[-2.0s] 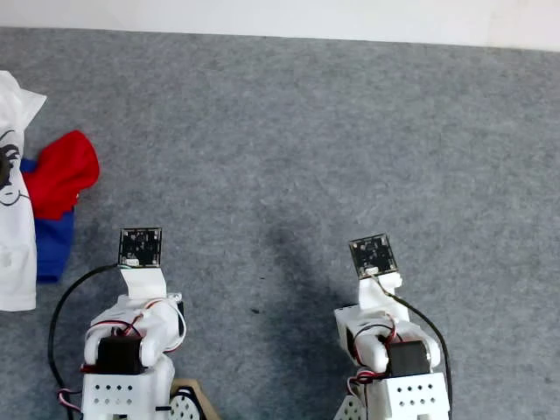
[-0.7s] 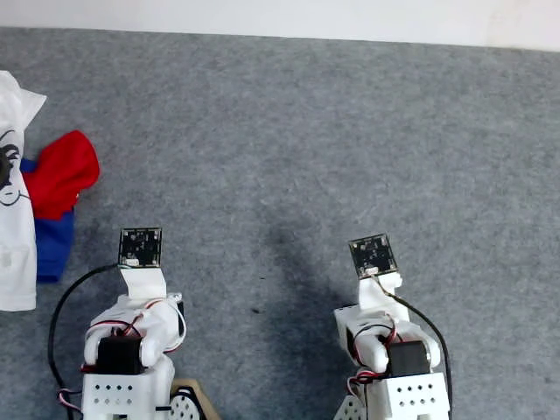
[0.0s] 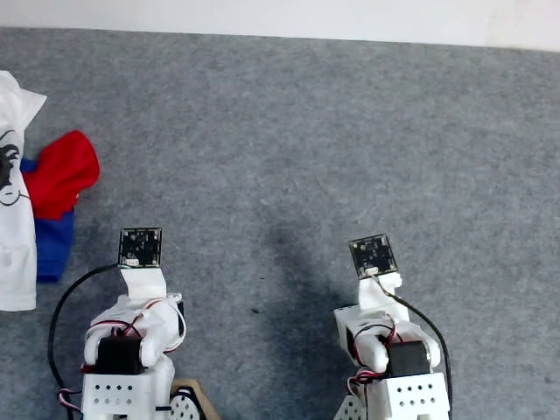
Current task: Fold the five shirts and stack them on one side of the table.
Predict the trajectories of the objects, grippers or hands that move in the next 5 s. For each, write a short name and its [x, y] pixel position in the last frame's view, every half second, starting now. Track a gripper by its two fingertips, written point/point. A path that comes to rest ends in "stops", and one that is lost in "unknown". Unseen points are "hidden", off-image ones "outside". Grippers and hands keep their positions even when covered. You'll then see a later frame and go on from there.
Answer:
left gripper: [157, 302]/[165, 302] [157, 302]/[165, 302] [158, 302]/[165, 302] [149, 291]/[156, 291] [93, 251]/[103, 248] [38, 210]/[49, 205] [4, 186]/[17, 179] outside outside outside outside
right gripper: [359, 308]/[366, 307] [359, 308]/[366, 307] [359, 308]/[366, 307] [359, 303]/[366, 302] [365, 274]/[372, 274] [371, 246]/[378, 245] [357, 229]/[364, 227] [312, 228]/[319, 225] [293, 226]/[300, 223] [293, 227]/[300, 224] [294, 234]/[301, 230]

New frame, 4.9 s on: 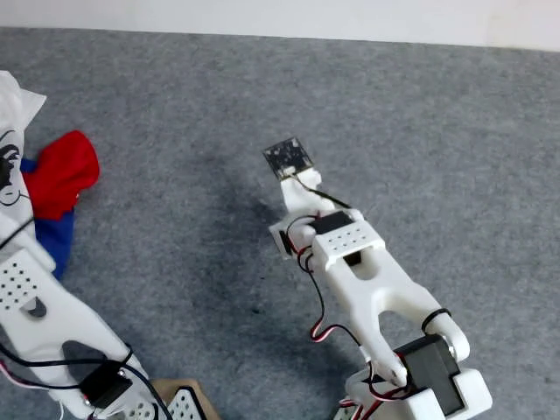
dark olive printed T-shirt: [3, 168] hidden hidden [268, 139] [198, 155] [157, 168] [153, 172] stops
left gripper: outside [10, 87]/[17, 84] [172, 41]/[183, 42] [269, 12]/[281, 16] [103, 52]/[112, 51] outside outside [118, 118]/[147, 115] [151, 150]/[182, 149] [158, 157]/[181, 157] [155, 157]/[168, 157]
right gripper: [294, 233]/[301, 229] [296, 238]/[303, 234] [337, 227]/[344, 226] [369, 219]/[376, 220] [369, 219]/[376, 220] [359, 219]/[366, 219] [347, 219]/[354, 219] stops

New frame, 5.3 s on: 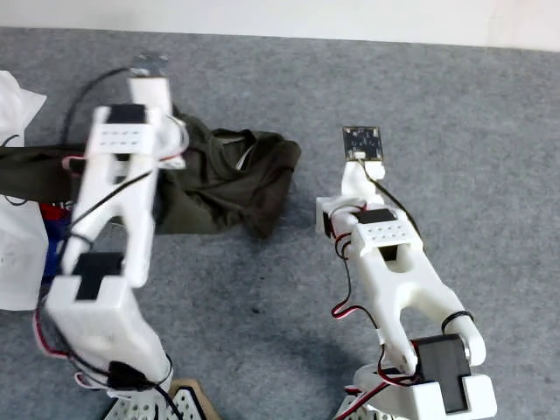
dark olive printed T-shirt: [153, 172] [152, 170] [150, 172] [149, 173] [149, 173] [150, 174] [156, 190] [162, 202] [165, 207] stops
left gripper: [154, 157]/[161, 157] [79, 182]/[86, 180] [65, 215]/[72, 213] [68, 228]/[75, 225] [69, 229]/[76, 226] [70, 231]/[77, 228] [67, 237]/[87, 229] [72, 226]/[97, 219] [87, 222]/[114, 216] [109, 227]/[135, 222] [120, 230]/[147, 225]
right gripper: [343, 219]/[350, 219] [294, 228]/[309, 222] [243, 234]/[264, 221] [218, 236]/[240, 219] [220, 234]/[235, 222] [244, 225]/[250, 221] [284, 239]/[290, 235] [296, 244]/[302, 240] stops

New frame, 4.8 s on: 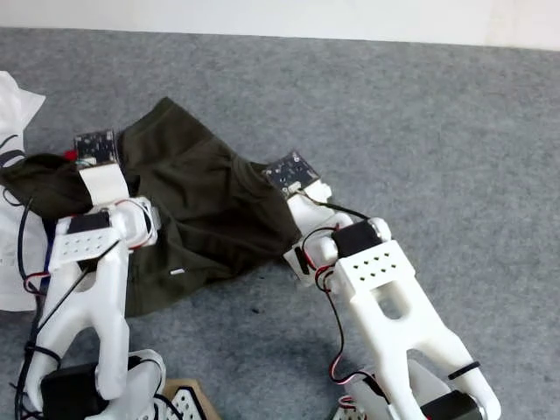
dark olive printed T-shirt: [165, 207] [165, 207] [165, 207] [165, 207] [165, 207] [165, 207] [169, 202] [176, 196] [182, 196] [187, 205] [193, 214]
left gripper: [121, 233]/[147, 228] [119, 226]/[146, 221] [98, 218]/[124, 208] [95, 226]/[118, 216] [103, 244]/[122, 237] [112, 263]/[126, 258] [107, 239]/[118, 235] [99, 203]/[108, 201] [95, 182]/[101, 180] outside outside
right gripper: [298, 247]/[304, 242] [298, 247]/[304, 242] [298, 247]/[304, 242] [298, 247]/[304, 243] [298, 247]/[304, 243] [298, 248]/[304, 243] [310, 237]/[317, 234] [325, 225]/[332, 222] [349, 215]/[357, 212] [385, 210]/[395, 205] [422, 205]/[434, 198]

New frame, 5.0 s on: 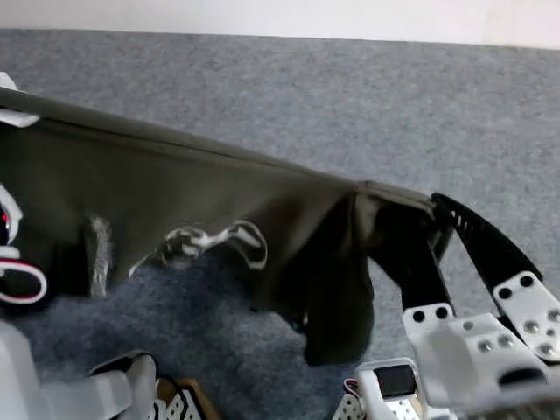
dark olive printed T-shirt: [193, 214] [148, 236] [125, 245] [101, 254] [92, 258] [92, 258] [92, 258] [101, 253] [147, 226] [181, 211] [193, 195]
left gripper: outside outside outside outside outside outside outside outside outside [20, 156]/[27, 153] [9, 142]/[16, 138]
right gripper: [422, 205]/[434, 198] [388, 177]/[399, 171] [299, 201]/[311, 191] [210, 225]/[224, 211] [162, 230]/[175, 212] [149, 237]/[168, 216] [146, 247]/[162, 229] [172, 230]/[177, 225] [259, 181]/[265, 177] [324, 157]/[332, 153] [361, 139]/[370, 135]

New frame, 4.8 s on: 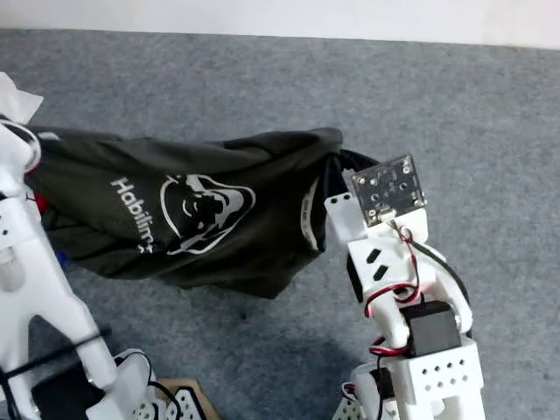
dark olive printed T-shirt: [188, 208] [201, 175] [216, 183] [215, 201] [207, 186] [208, 179] [207, 185] [209, 189] [210, 192] [212, 194] [215, 197]
left gripper: [9, 142]/[16, 138] outside outside outside [10, 66]/[17, 63] [29, 66]/[36, 63] [29, 65]/[36, 62] [27, 87]/[35, 83] [34, 103]/[41, 98] [28, 100]/[42, 93] [39, 136]/[72, 128]
right gripper: [333, 157]/[341, 152] [403, 114]/[413, 109] [446, 136]/[459, 132] [444, 168]/[457, 165] [401, 137]/[411, 135] [361, 128]/[379, 122] [364, 131]/[384, 126] [390, 183]/[403, 180] [406, 225]/[415, 222] stops

